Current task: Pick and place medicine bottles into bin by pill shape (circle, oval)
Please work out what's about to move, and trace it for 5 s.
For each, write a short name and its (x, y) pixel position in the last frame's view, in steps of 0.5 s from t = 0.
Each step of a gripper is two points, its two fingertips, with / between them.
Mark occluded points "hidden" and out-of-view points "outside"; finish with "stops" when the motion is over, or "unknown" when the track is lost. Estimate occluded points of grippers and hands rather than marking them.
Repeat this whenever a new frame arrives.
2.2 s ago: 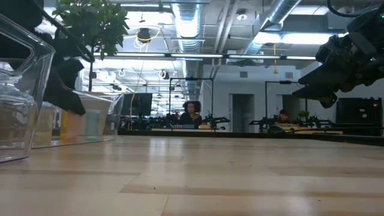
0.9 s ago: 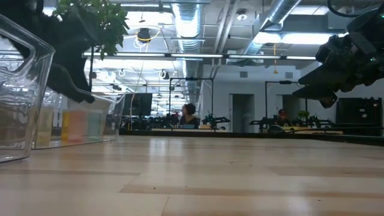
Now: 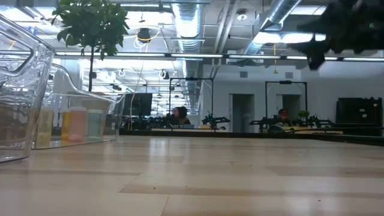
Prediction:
robot's left gripper: outside outside outside outside (56, 19)/outside (87, 38)/(63, 26) (97, 47)/(81, 36) (96, 45)/(79, 34) stops
robot's right gripper: (297, 28)/(288, 42) (303, 9)/(292, 26) (303, 25)/(292, 39) (313, 34)/(297, 45) (314, 49)/(298, 58) (313, 50)/(297, 59) (310, 56)/(295, 64) (322, 33)/(303, 48) (312, 44)/(301, 54) (315, 47)/(302, 57) (315, 47)/(302, 56)

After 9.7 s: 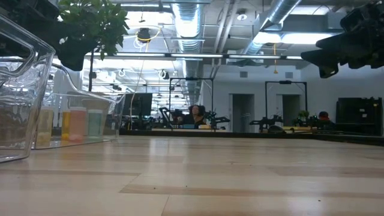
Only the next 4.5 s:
robot's left gripper: (96, 47)/(79, 33) (97, 53)/(80, 40) (97, 56)/(80, 44) stops

